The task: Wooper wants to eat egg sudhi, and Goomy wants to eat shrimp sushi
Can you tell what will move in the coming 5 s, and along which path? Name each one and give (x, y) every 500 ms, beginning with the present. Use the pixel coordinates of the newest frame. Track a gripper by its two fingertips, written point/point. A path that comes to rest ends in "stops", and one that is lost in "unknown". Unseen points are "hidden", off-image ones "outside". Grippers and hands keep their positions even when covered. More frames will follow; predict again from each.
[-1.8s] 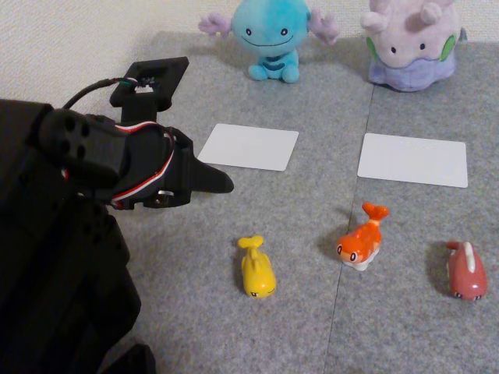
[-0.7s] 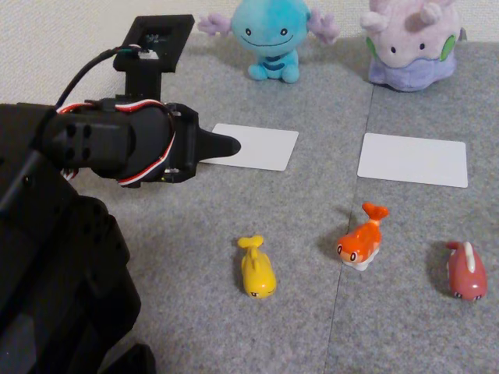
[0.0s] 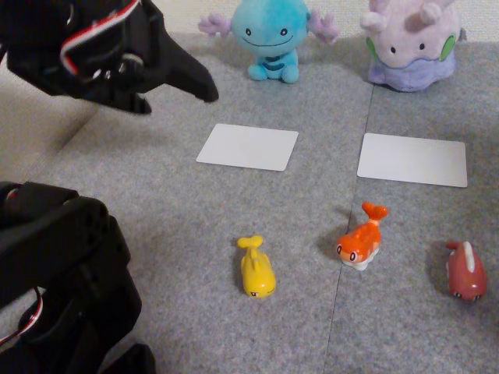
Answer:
yellow fish sushi figure: (257, 269) (257, 269) (257, 269) (257, 269) (257, 269) (242, 273) (235, 270) (232, 199) (231, 137) (232, 101) (235, 130)
gripper: (154, 104)/(192, 96) (195, 196)/(238, 182) (198, 250)/(239, 234) (226, 275)/(265, 260) (231, 288)/(269, 272) (232, 286)/(249, 278) (225, 298)/(230, 296) (232, 234)/(235, 233) (192, 102)/(195, 101) (226, 104)/(228, 104) (233, 149)/(235, 149)

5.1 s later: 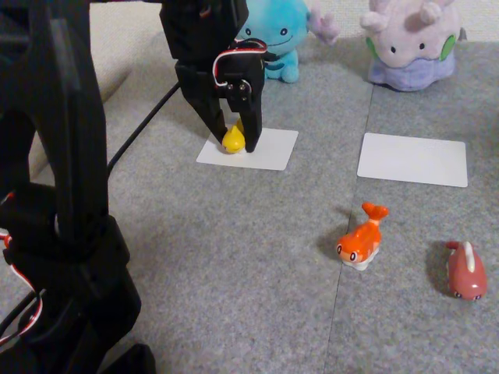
orange fish sushi figure: (362, 238) (362, 238) (362, 238) (362, 238) (362, 238) (362, 238) (359, 235) (345, 218) (346, 221) stops
gripper: (233, 151)/(235, 151) (232, 153)/(261, 155) (203, 37)/(240, 34) (253, 46)/(303, 39) (290, 198)/(336, 201) (330, 254)/(376, 261) (337, 260)/(374, 267) (338, 257)/(338, 257) (329, 225)/(375, 233) (316, 200)/(357, 213) (327, 220)/(354, 230)

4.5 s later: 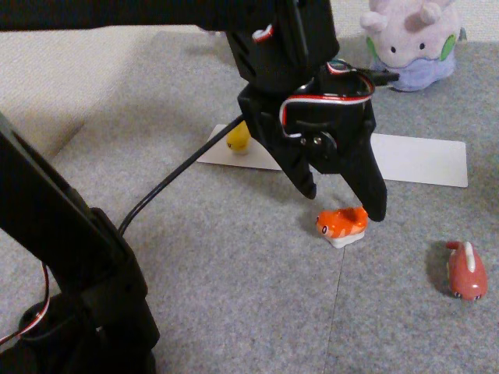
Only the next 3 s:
orange fish sushi figure: (346, 221) (343, 222) (340, 222) (331, 224) (335, 214) (334, 213) (353, 80)
gripper: (316, 200)/(357, 213) (327, 220)/(354, 230) (333, 215)/(333, 215) (314, 230)/(326, 235) (328, 232)/(331, 234) (328, 230)/(330, 231) (354, 95)/(356, 95)

